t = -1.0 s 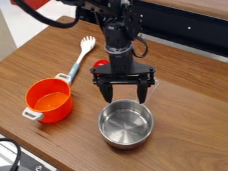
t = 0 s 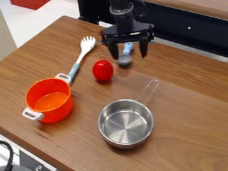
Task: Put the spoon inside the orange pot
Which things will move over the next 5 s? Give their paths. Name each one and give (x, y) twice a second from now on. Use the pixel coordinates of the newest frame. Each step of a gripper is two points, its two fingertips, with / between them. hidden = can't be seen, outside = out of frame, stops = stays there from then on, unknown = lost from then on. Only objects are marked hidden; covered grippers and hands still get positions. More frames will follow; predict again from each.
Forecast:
small spoon with blue handle and grey bowl: (126, 54) (126, 54) (126, 55) (128, 56) (126, 54) (121, 47) (93, 45) (63, 56) (44, 74) (42, 91) (47, 96)
black robot gripper: (116, 59)/(144, 57) (116, 53)/(141, 52) (117, 51)/(139, 51) (120, 56)/(137, 56) (120, 57)/(133, 57) (116, 50)/(128, 49) (88, 47)/(101, 47) (58, 56)/(71, 59) (39, 73)/(51, 78) (37, 89)/(48, 95) (42, 87)/(57, 91)

